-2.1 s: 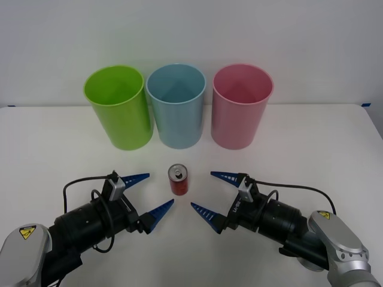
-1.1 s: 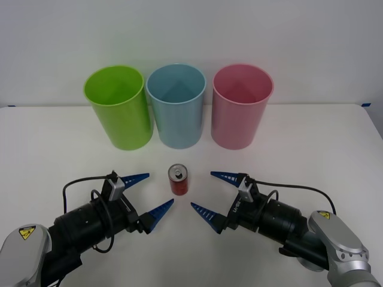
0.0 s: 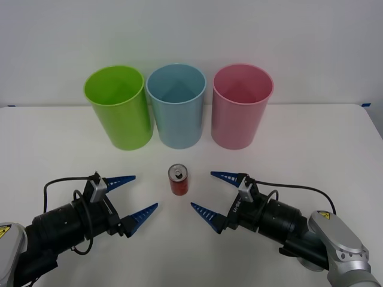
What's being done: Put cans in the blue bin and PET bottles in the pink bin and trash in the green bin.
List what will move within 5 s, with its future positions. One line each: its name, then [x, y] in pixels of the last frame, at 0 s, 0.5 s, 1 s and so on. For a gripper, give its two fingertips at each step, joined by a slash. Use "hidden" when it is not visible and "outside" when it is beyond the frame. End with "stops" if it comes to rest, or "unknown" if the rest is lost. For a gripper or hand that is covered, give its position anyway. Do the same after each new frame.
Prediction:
left gripper: [135, 177]/[158, 204] [117, 182]/[139, 210] [101, 187]/[122, 215] [93, 191]/[114, 217] [84, 196]/[105, 220] [71, 203]/[92, 224] [57, 210]/[78, 228] [49, 215]/[69, 231] [47, 218]/[67, 229] [51, 216]/[71, 229] [58, 211]/[77, 232]

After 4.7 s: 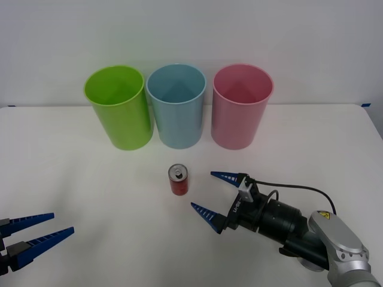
left gripper: [54, 215]/[74, 230] [60, 209]/[79, 234] stops
right gripper: [211, 173]/[191, 203] [211, 173]/[191, 203] [211, 173]/[191, 203] [211, 173]/[191, 203] [211, 173]/[191, 203] [211, 173]/[191, 203] [212, 175]/[192, 205] [213, 176]/[193, 207] [212, 173]/[191, 203] [203, 173]/[182, 204] [199, 172]/[177, 202]

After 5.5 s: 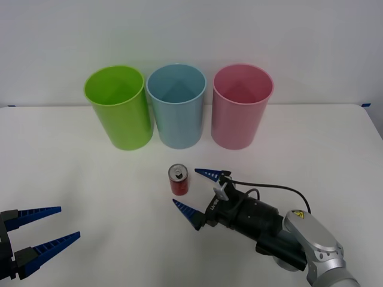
red soda can: [178, 180] [178, 180] [178, 180] [178, 180] [178, 180] [178, 180] [178, 180] [179, 178] [183, 167] [188, 155] [197, 123]
right gripper: [195, 170]/[173, 200] [190, 168]/[167, 197] [187, 165]/[164, 194] [186, 163]/[162, 191] [186, 163]/[161, 190] [185, 166]/[163, 188] [185, 168]/[166, 185] [186, 168]/[169, 180] [192, 157]/[171, 169] [198, 145]/[174, 157] [210, 114]/[183, 125]

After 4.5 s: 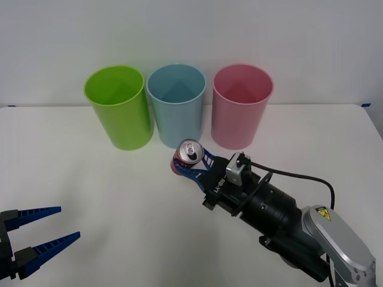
red soda can: [187, 157] [198, 125] [188, 90] [186, 66] [180, 57] [174, 51] [172, 58] [175, 61] [176, 74] [178, 103] hidden
right gripper: [197, 147]/[174, 159] [210, 117]/[184, 127] [200, 82]/[174, 90] [197, 59]/[172, 65] [190, 50]/[167, 56] [184, 43]/[162, 50] [182, 49]/[161, 57] [185, 52]/[164, 60] [186, 51]/[163, 61] [188, 46]/[158, 63] [192, 42]/[155, 62]

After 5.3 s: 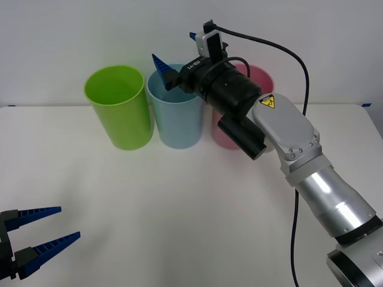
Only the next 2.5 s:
right gripper: [190, 33]/[153, 54] [217, 45]/[181, 70] [251, 80]/[220, 112] [267, 133]/[242, 168] [260, 171]/[243, 208] [250, 188]/[236, 228]

